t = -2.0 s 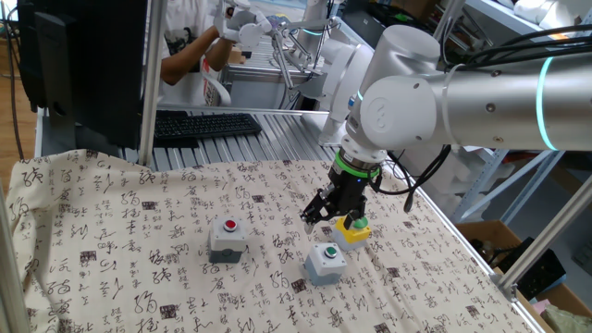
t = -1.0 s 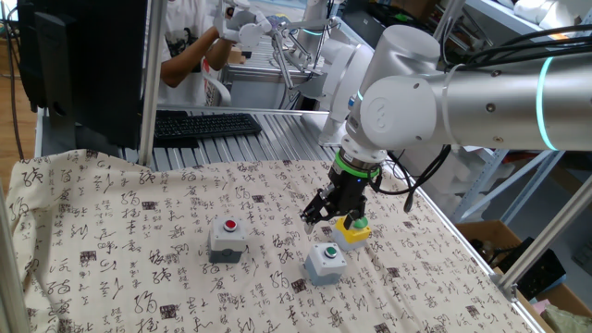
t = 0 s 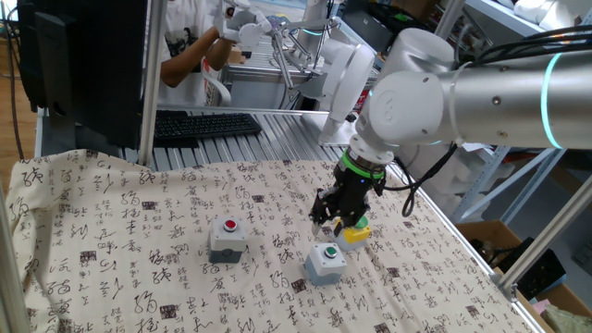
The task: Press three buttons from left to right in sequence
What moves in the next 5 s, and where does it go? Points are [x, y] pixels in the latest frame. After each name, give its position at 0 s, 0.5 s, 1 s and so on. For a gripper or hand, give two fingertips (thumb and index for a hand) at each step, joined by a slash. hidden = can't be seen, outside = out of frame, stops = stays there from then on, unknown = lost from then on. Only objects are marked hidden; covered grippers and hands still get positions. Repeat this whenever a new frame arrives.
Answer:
operator's hand: [228, 13]/[235, 12] [228, 13]/[235, 12] [229, 13]/[236, 12] [231, 13]/[237, 12] [237, 13]/[244, 12] [243, 13]/[250, 12] [246, 13]/[253, 12] [248, 13]/[254, 12] [249, 13]/[255, 12] [249, 14]/[255, 13] [249, 18]/[255, 17]
gripper: [309, 233]/[338, 235] [320, 235]/[325, 237] [323, 236]/[323, 236] [323, 236]/[323, 236] [338, 226]/[338, 226] [354, 212]/[354, 212] [361, 204]/[361, 204] stops

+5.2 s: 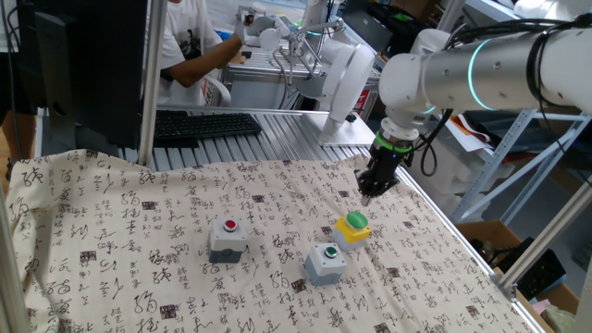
operator's hand: [249, 19]/[255, 19] [248, 24]/[254, 23] [247, 27]/[254, 26] [246, 29]/[253, 28] [245, 31]/[252, 30] [245, 31]/[252, 31] [246, 31]/[252, 30] [248, 28]/[254, 27] [247, 24]/[253, 23] stops
gripper: [363, 205]/[363, 205] [361, 210]/[361, 210] [360, 213]/[360, 213] [359, 215]/[359, 215] [357, 217]/[357, 217] [356, 218]/[356, 218] [357, 218]/[357, 218] [361, 214]/[361, 214] stops

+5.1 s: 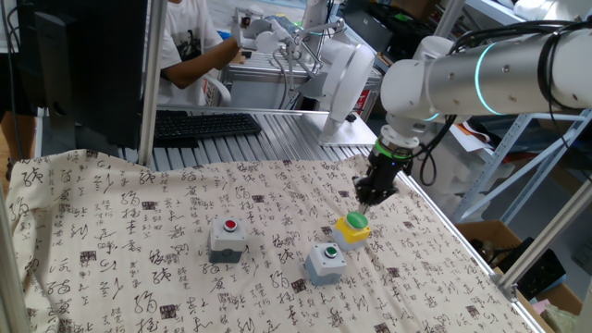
operator's hand: [244, 22]/[251, 21] [242, 23]/[249, 22] [240, 23]/[246, 22] [237, 24]/[243, 23] [234, 25]/[241, 24] [232, 26]/[238, 25] [231, 26]/[238, 25] [231, 26]/[238, 26] [231, 28]/[238, 27] stops
gripper: [360, 213]/[360, 213] [359, 220]/[359, 220] [355, 230]/[355, 230] [349, 238]/[349, 238] [341, 243]/[341, 243] [335, 244]/[335, 244] [334, 243]/[334, 243] [333, 243]/[333, 243] [332, 244]/[332, 244] [331, 246]/[331, 246] [330, 249]/[330, 249]

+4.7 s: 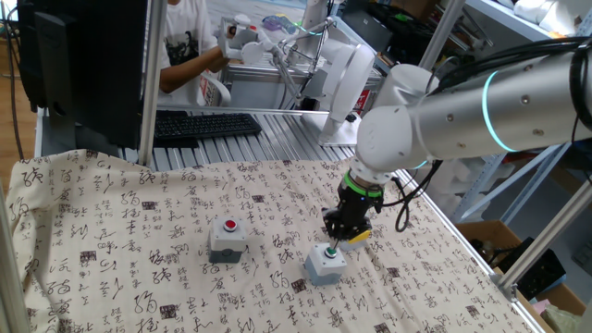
operator's hand: [231, 31]/[238, 30] [231, 33]/[238, 32] [230, 34]/[237, 33] [231, 32]/[238, 31] [231, 30]/[238, 29] [234, 26]/[240, 25] [237, 21]/[244, 20] [240, 19]/[247, 19] [241, 19]/[248, 19] [240, 19]/[246, 18] [231, 17]/[238, 16]
gripper: [331, 248]/[331, 248] [331, 251]/[331, 251] [330, 251]/[330, 251] [329, 251]/[329, 251] [333, 246]/[333, 246] [334, 243]/[334, 243] [343, 236]/[343, 236] [348, 235]/[348, 235] [351, 234]/[351, 234] [343, 234]/[343, 234] [318, 230]/[318, 230]

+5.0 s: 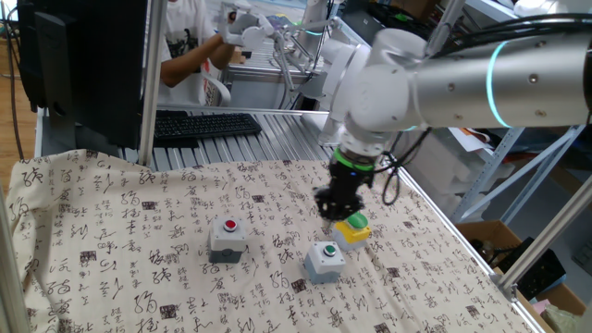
operator's hand: [231, 17]/[238, 16] [225, 15]/[231, 14] [222, 15]/[228, 14] [222, 15]/[228, 14] [222, 16]/[228, 15] [223, 16]/[229, 15] [233, 19]/[239, 18] [243, 24]/[249, 23] stops
gripper: [322, 230]/[322, 230] [299, 227]/[299, 227] [293, 228]/[293, 228] stops

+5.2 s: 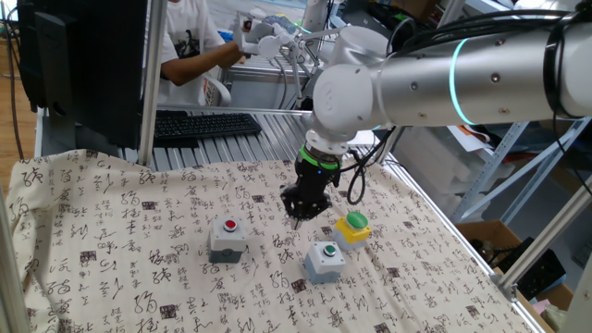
operator's hand: [246, 25]/[253, 24] [241, 24]/[248, 23] [236, 22]/[242, 21] [232, 21]/[238, 20] [228, 20]/[234, 19] [226, 20]/[233, 19] stops
gripper: [292, 229]/[292, 229] [286, 230]/[286, 230] [264, 226]/[264, 226] [248, 221]/[248, 221] [238, 219]/[238, 219] [231, 219]/[231, 219] [229, 218]/[229, 218] [229, 219]/[229, 219] [229, 219]/[229, 219] stops

